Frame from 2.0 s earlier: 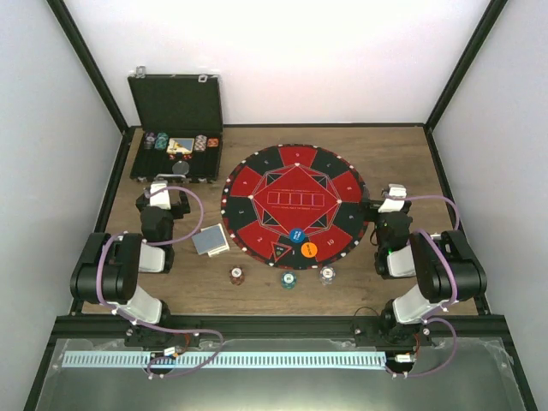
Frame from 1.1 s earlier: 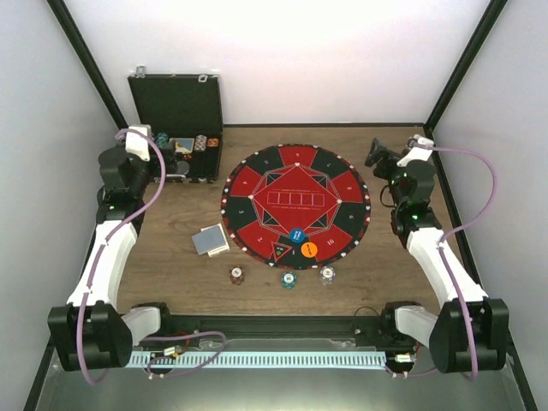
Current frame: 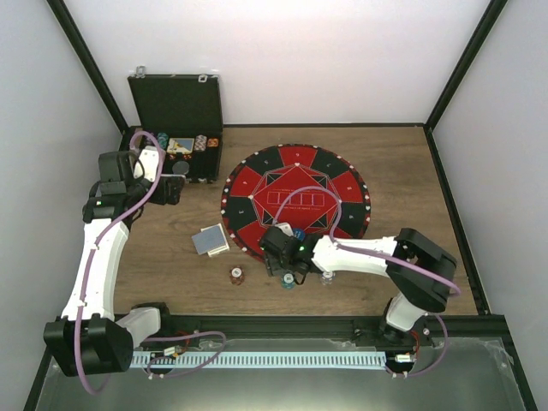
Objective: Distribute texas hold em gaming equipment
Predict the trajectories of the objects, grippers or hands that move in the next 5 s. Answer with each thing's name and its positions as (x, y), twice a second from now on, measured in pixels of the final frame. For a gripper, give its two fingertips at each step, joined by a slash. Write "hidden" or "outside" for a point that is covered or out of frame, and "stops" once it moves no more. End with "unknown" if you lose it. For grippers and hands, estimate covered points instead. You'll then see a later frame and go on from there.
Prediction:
robot's right gripper: (269, 263)/(290, 257) (270, 261)/(288, 256) (264, 248)/(277, 244) (243, 223)/(255, 218) (249, 224)/(266, 216) (286, 242)/(305, 236) (289, 238)/(305, 234) (293, 234)/(302, 231) (302, 207)/(303, 207) (299, 149)/(300, 149) (295, 156)/(305, 152)

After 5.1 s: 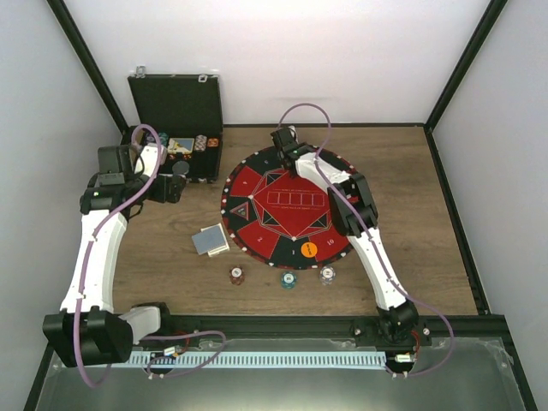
orange big blind button: (309, 249) (309, 249) (309, 249) hidden hidden hidden (329, 235) stops
robot's left gripper: (153, 173)/(185, 181) (152, 172)/(184, 181) (154, 174)/(186, 183) (153, 172)/(185, 182) (153, 171)/(185, 181) (154, 175)/(186, 184) (151, 184)/(183, 192) stops
robot's right gripper: (289, 157)/(304, 152) (277, 167)/(296, 162) (284, 248)/(293, 245) (295, 258)/(304, 256) (313, 244)/(322, 243) (268, 237)/(289, 230) (224, 280)/(246, 265) (226, 279)/(242, 268) (229, 278)/(240, 269) (230, 261)/(242, 253) (254, 219)/(266, 215)

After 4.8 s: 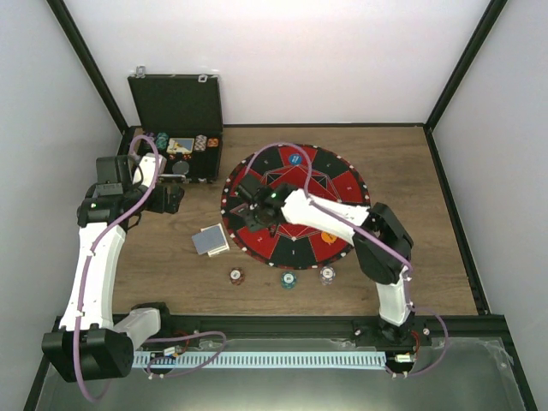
robot's right gripper: (250, 223)/(262, 218) (252, 226)/(263, 221) (247, 225)/(259, 220) (240, 221)/(261, 211) (225, 277)/(247, 259) (230, 281)/(247, 267) (231, 279)/(243, 270) stops

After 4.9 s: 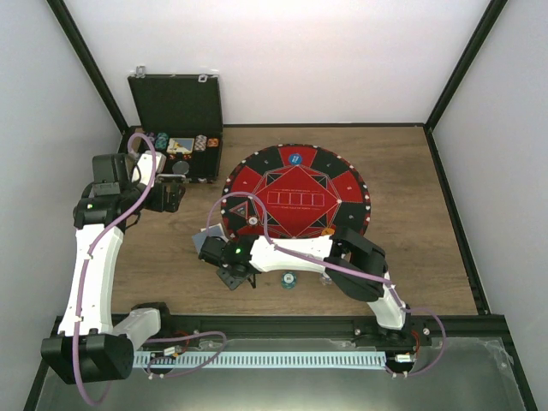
robot's right gripper: (230, 278)/(241, 268) (231, 276)/(241, 267) (242, 243)/(254, 236) (296, 155)/(309, 153) (302, 173)/(314, 171) (293, 170)/(314, 167) (242, 214)/(270, 202) (225, 281)/(249, 262) (228, 280)/(246, 266) (230, 279)/(242, 269) (232, 276)/(243, 268)

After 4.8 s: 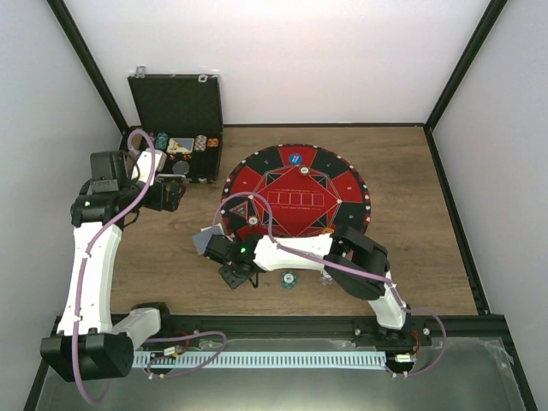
robot's right gripper: (230, 278)/(241, 270) (251, 244)/(264, 238) (301, 236)/(314, 233) (304, 235)/(316, 232) (300, 236)/(324, 231) (269, 264)/(295, 251) (274, 280)/(296, 269) (278, 278)/(295, 271) (281, 277)/(293, 271) (274, 267)/(287, 260) (264, 218)/(277, 213)

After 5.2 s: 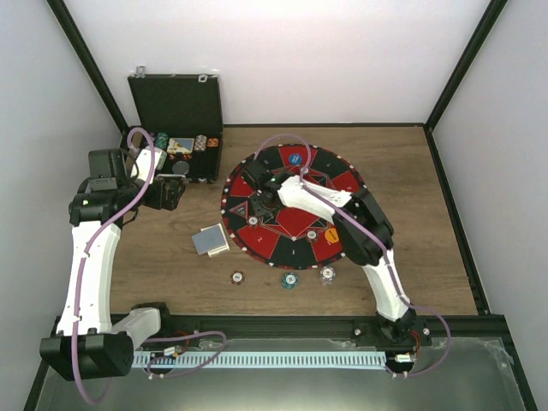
robot's right gripper: (260, 209)/(272, 204) (253, 203)/(264, 199) (250, 198)/(271, 191) (268, 254)/(294, 242) (273, 276)/(296, 266) (278, 281)/(298, 272) (281, 281)/(296, 274) (280, 281)/(295, 274) (282, 281)/(294, 275) (276, 266)/(288, 260) (297, 185)/(309, 183)

